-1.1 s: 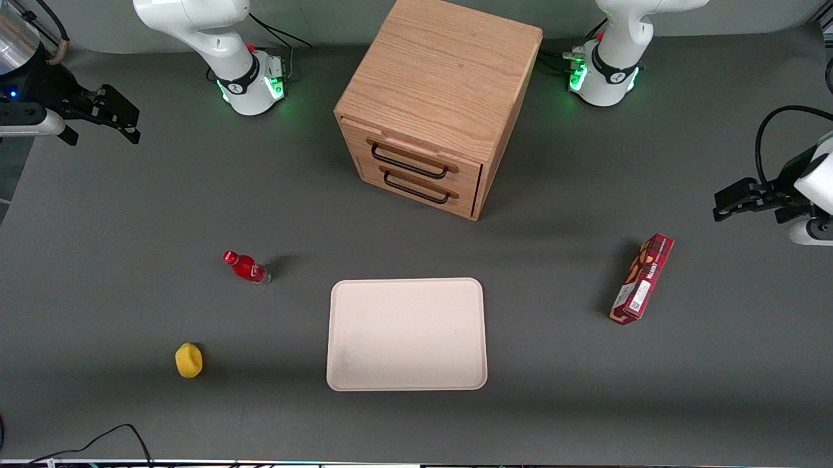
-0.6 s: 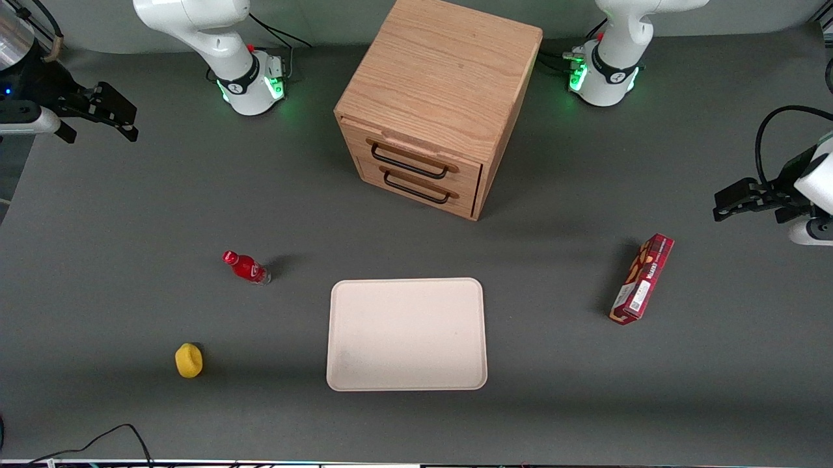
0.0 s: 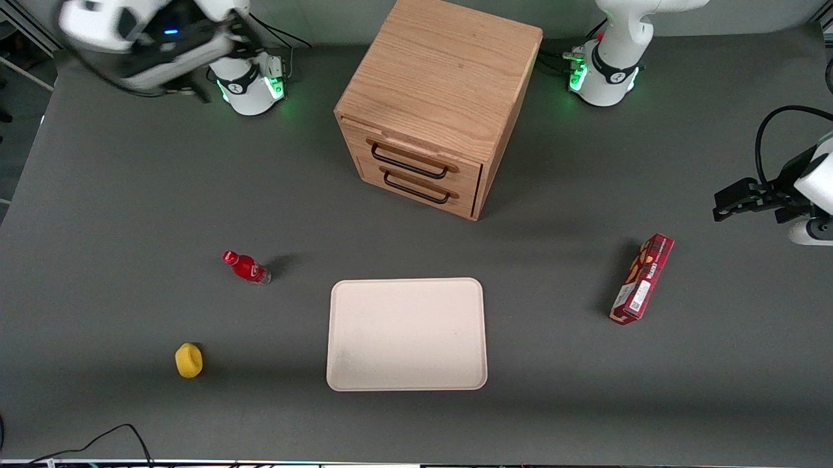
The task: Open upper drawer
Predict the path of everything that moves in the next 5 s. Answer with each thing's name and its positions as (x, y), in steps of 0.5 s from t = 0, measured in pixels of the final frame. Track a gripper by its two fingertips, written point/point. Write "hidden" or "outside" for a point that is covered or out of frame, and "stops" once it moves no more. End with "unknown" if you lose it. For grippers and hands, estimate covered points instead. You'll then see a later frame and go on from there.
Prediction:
wooden upper drawer with black handle: (433, 109) (433, 109) (433, 109) (433, 109) (431, 115) (422, 134) (413, 154) (404, 173) (394, 193) (388, 207) (388, 207)
gripper: (206, 99)/(257, 77) (318, 141)/(347, 100) (377, 193)/(396, 154) (392, 196)/(409, 158) (393, 202)/(409, 165) (387, 219)/(404, 182) (377, 254)/(397, 217) (357, 281)/(376, 243) (350, 298)/(369, 260) (337, 317)/(356, 277) (300, 288)/(324, 239)

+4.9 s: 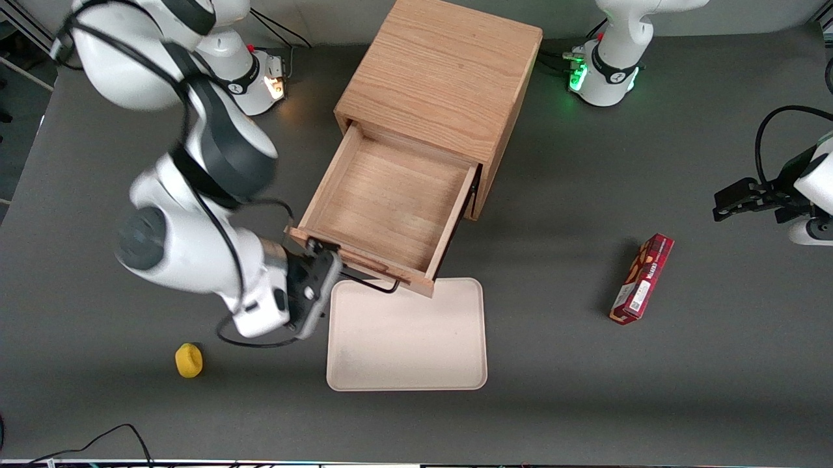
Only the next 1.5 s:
gripper: (323, 313)/(344, 268) (225, 175)/(265, 126) (111, 132)/(169, 113) (84, 130)/(133, 122)

